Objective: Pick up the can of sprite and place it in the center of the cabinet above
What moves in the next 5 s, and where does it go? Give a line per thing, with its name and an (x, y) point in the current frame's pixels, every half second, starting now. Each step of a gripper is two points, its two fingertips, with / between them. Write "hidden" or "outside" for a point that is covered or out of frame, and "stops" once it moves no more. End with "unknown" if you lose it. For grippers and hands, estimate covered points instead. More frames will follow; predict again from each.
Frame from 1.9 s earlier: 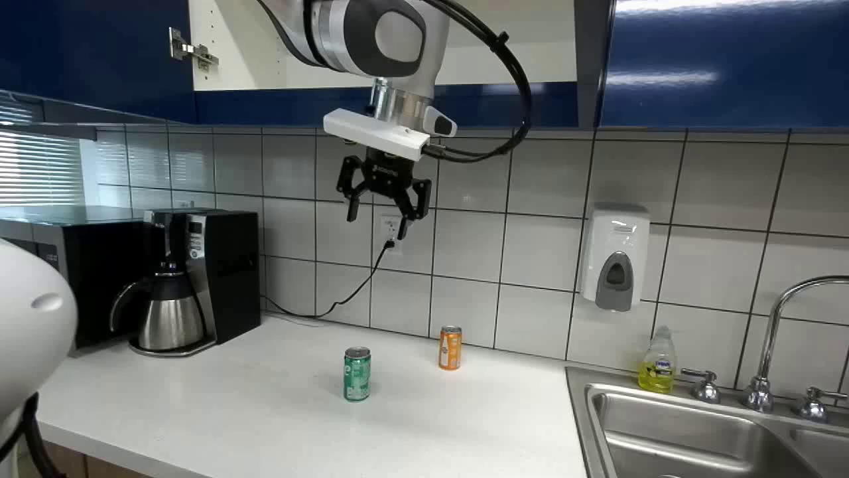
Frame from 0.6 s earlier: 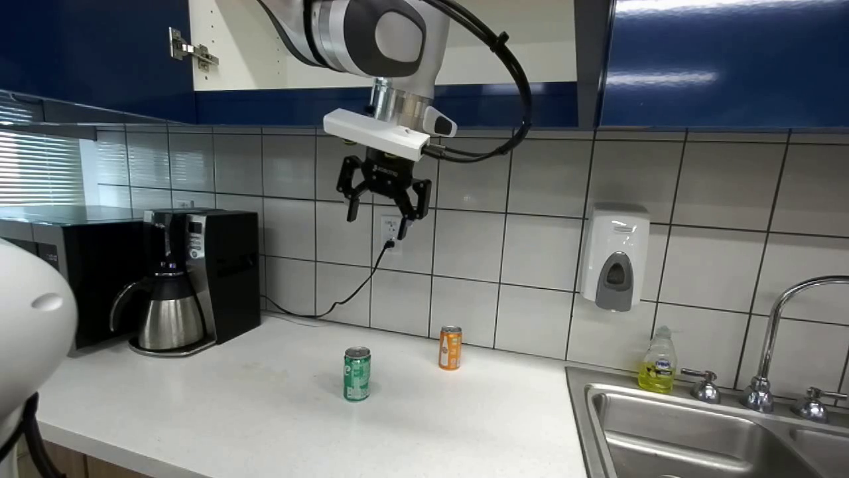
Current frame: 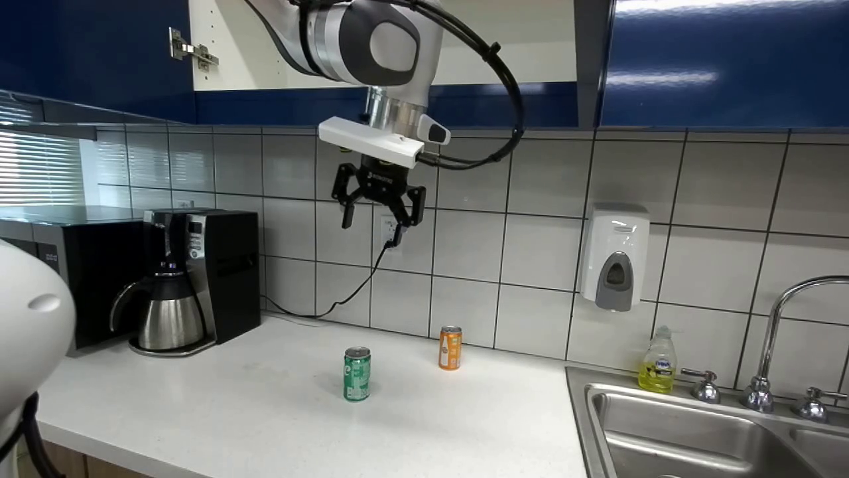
gripper: (396, 244)/(349, 230) (391, 267)/(346, 255) (391, 290)/(346, 280) (384, 313)/(341, 303) (384, 338)/(341, 328) (374, 356)/(331, 349) (376, 363)/(335, 357) (374, 364)/(334, 359) (373, 364)/(333, 359) (377, 366)/(338, 363) (378, 368)/(340, 364)

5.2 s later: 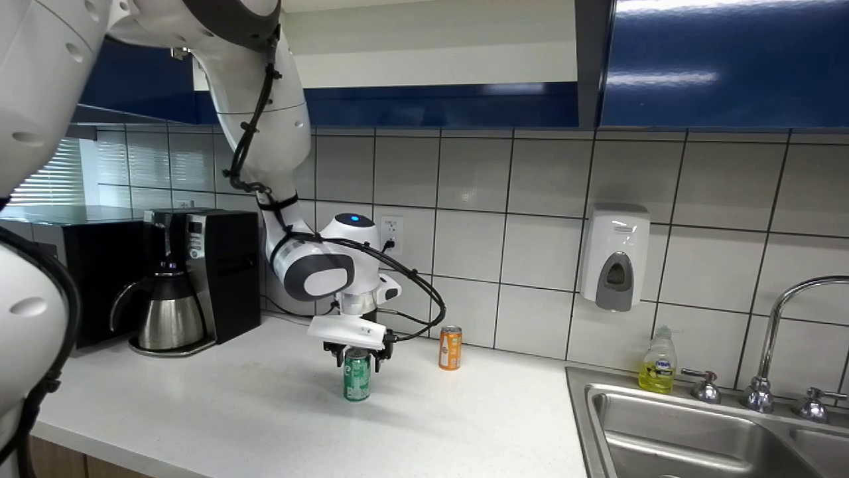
green Sprite can: (357, 374) (357, 373) (359, 368) (359, 360) (358, 346) (353, 327) (347, 307) (341, 286) (335, 262) (333, 235) (329, 208)
gripper: (377, 368)/(341, 365) (372, 369)/(347, 366) (374, 365)/(348, 362) (374, 356)/(349, 354) (373, 342)/(347, 341) (375, 329)/(348, 328) (366, 311)/(338, 310) (359, 283)/(330, 281) (354, 257)/(323, 255) (352, 230)/(321, 227) (348, 206)/(316, 204)

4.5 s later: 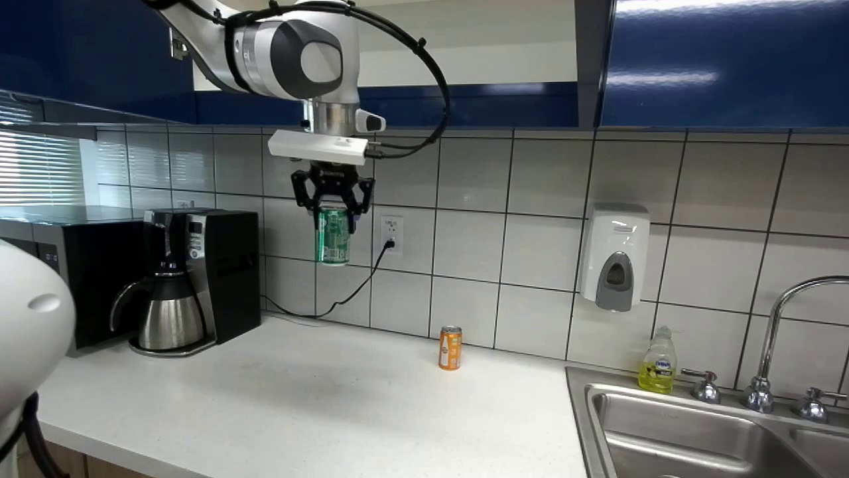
green Sprite can: (333, 236) (330, 210) (326, 184) (324, 156) (328, 123) (328, 100) (328, 86) (327, 73) (324, 61) (322, 45) (324, 40)
gripper: (352, 232)/(321, 229) (348, 207)/(317, 205) (343, 184)/(311, 182) (343, 151)/(311, 149) (347, 117)/(315, 116) (348, 94)/(316, 93) (346, 80)/(315, 79) (347, 68)/(316, 67) (343, 57)/(312, 56) (342, 42)/(311, 40) (344, 36)/(313, 34)

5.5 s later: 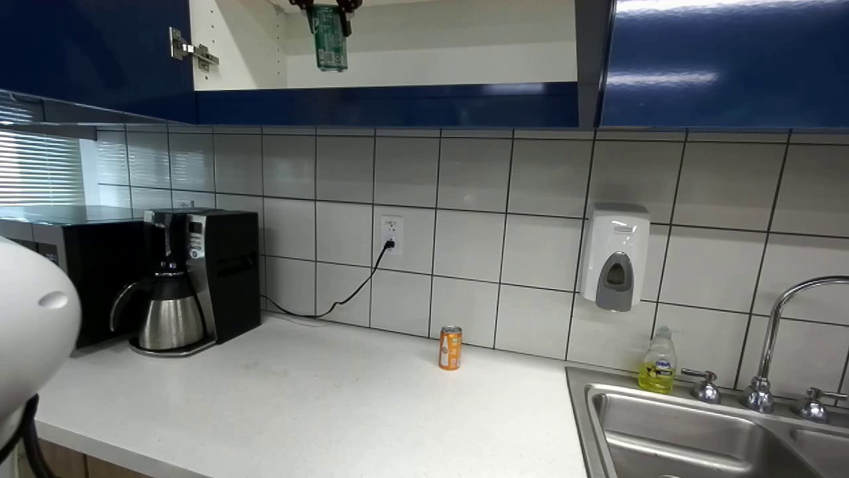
green Sprite can: (329, 37) (337, 44) (341, 49) (344, 56) (346, 61) (348, 63) stops
gripper: (348, 35)/(318, 33) (354, 41)/(326, 40) (359, 46)/(332, 44) (361, 54)/(335, 53) (364, 59)/(338, 58) (365, 61)/(341, 60) (367, 63)/(343, 62) (374, 66)/(338, 65) (373, 62)/(337, 61) (375, 56)/(339, 56) (373, 48)/(335, 49)

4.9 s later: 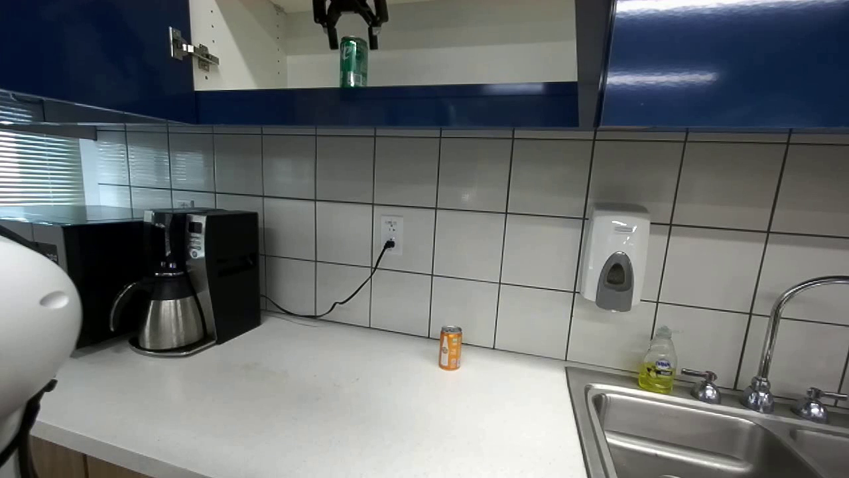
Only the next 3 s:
gripper: (374, 49)/(337, 50) (370, 42)/(330, 43) (365, 39)/(320, 39) (361, 63)/(314, 62) (353, 102)/(306, 98) (345, 139)/(297, 133) (342, 148)/(293, 142)

